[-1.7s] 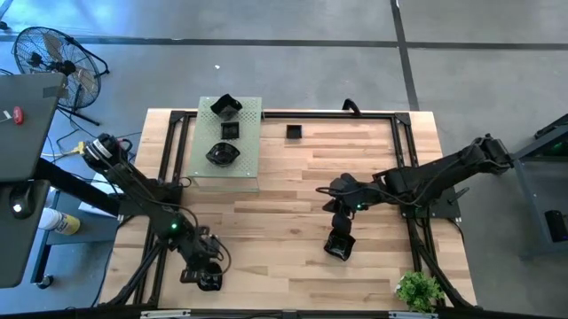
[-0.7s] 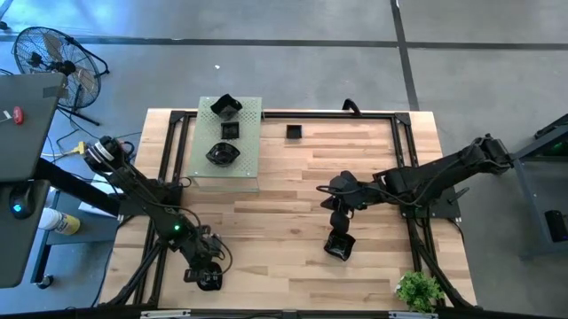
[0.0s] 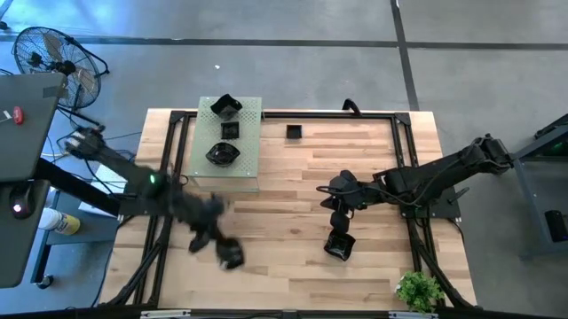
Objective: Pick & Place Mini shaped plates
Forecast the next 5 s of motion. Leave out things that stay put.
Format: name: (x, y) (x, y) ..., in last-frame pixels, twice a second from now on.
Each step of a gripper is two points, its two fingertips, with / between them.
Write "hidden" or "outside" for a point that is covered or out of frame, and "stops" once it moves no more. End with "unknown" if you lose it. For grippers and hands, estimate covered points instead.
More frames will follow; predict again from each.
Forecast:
black leaf-shaped mini plate: (230, 253) (224, 191) (219, 146) (218, 150) (220, 152) stops
robot's left gripper: (225, 243)/(225, 243) (224, 153)/(224, 153) (207, 144)/(207, 144) (208, 146)/(208, 146) (211, 147)/(212, 147) (210, 146)/(213, 147) (205, 146)/(207, 147) (205, 127)/(205, 127) (225, 123)/(225, 123) (241, 116)/(241, 116) (241, 120)/(241, 120)
robot's right gripper: (321, 205)/(321, 205) (321, 204)/(321, 204) (320, 205)/(321, 204) (320, 204)/(320, 204) (320, 203)/(320, 203) (319, 201)/(319, 201) (317, 197)/(317, 197) (314, 166)/(314, 166) (324, 134)/(324, 134) (327, 126)/(329, 126) (318, 130)/(323, 131)

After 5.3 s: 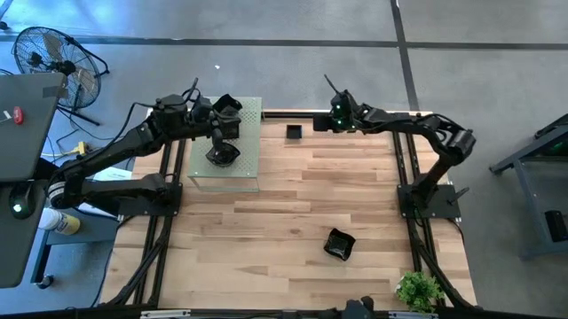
robot's right gripper: (317, 125)/(324, 126) (307, 130)/(313, 130) (306, 131)/(309, 131) (309, 133)/(309, 133) (312, 131)/(312, 131) (307, 127)/(309, 127) (308, 118)/(312, 118) (309, 126)/(315, 125) stops

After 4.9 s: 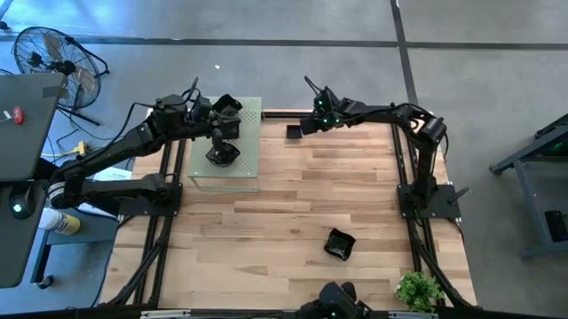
small black square plate: (294, 132) (294, 132) (294, 133) (298, 140) (300, 155) (299, 162) (291, 153) (285, 145) (282, 144) (274, 140) (244, 118)
robot's left gripper: (241, 121)/(241, 121) (241, 121)/(241, 121) (241, 121)/(241, 121) (241, 122)/(241, 122) (240, 126)/(240, 126) (241, 127)/(241, 127) (255, 138)/(255, 140) (271, 139)/(273, 143) (273, 136)/(275, 140) (274, 139)/(274, 140) (239, 118)/(239, 118)
robot's right gripper: (307, 128)/(313, 127) (300, 133)/(304, 132) (300, 132)/(301, 132) (301, 133)/(301, 133) (307, 157)/(307, 157) (305, 164)/(305, 164) (298, 149)/(298, 149) (291, 138)/(291, 138) (289, 139)/(289, 139) (287, 137)/(287, 137) (287, 137)/(290, 132)

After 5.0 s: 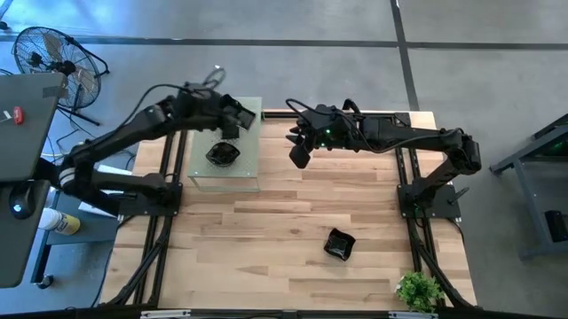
small black square plate: (244, 118) (232, 127) (229, 129) stops
black wavy-edged mini plate: (339, 245) (339, 245) (339, 245) (339, 245) (339, 245) (339, 245) (339, 245) (326, 236) (309, 225) (284, 219) (267, 220)
robot's left gripper: (239, 118)/(239, 118) (228, 128)/(228, 128) (224, 134)/(224, 133) (224, 136)/(226, 134) (218, 136)/(221, 135) (223, 126)/(224, 126) (226, 126)/(226, 126) (226, 125)/(226, 126) (227, 122)/(227, 123) (235, 142)/(235, 142) (235, 157)/(235, 157)
robot's right gripper: (287, 137)/(290, 132) (287, 137)/(290, 132) (287, 137)/(290, 131) (287, 136)/(290, 131) (289, 144)/(290, 142) (310, 181)/(310, 181) (344, 235)/(345, 231) (345, 237)/(346, 233) (331, 230)/(331, 230) (291, 209)/(291, 209) (272, 213)/(273, 212)

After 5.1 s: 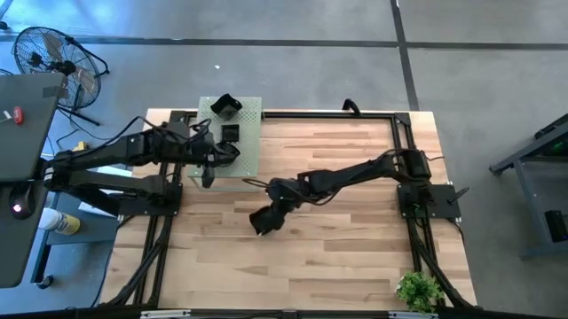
black wavy-edged mini plate: (264, 221) (264, 221) (264, 221) (264, 221) (264, 221) (264, 221) (264, 221) (264, 222) (267, 207) (272, 182) (236, 102)
robot's left gripper: (235, 158)/(235, 158) (242, 169)/(242, 169) (249, 190)/(249, 190) (252, 194)/(253, 196) (250, 197)/(254, 203) (247, 214)/(250, 220) (247, 211)/(250, 213) (249, 218)/(254, 219) (255, 222)/(255, 223) (261, 177)/(261, 177) (223, 106)/(223, 106)
robot's right gripper: (270, 212)/(272, 210) (284, 200)/(285, 200) (312, 189)/(312, 189) (320, 186)/(320, 186) stops

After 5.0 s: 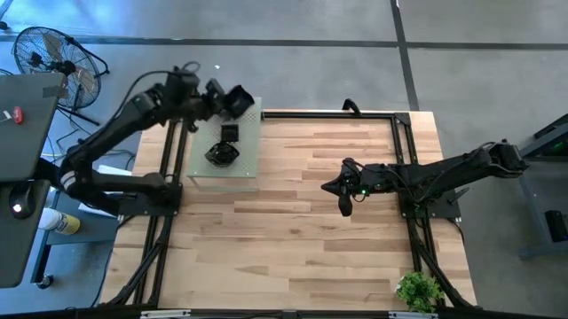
black wavy-edged mini plate: (237, 102) (224, 100) (224, 105) stops
robot's left gripper: (225, 108)/(225, 108) (210, 102)/(210, 102) (207, 104)/(209, 102) (208, 105)/(211, 103) (237, 109)/(237, 109) (265, 134)/(265, 134) (259, 130)/(259, 130) (262, 128)/(262, 128) (262, 140)/(262, 140) (252, 139)/(252, 139) (234, 135)/(234, 135)
robot's right gripper: (321, 188)/(321, 187) (321, 188)/(321, 187) (321, 187)/(321, 187) (321, 185)/(321, 185) (322, 175)/(322, 175) (322, 173)/(322, 173) (333, 164)/(333, 164) (355, 158)/(355, 157) stops

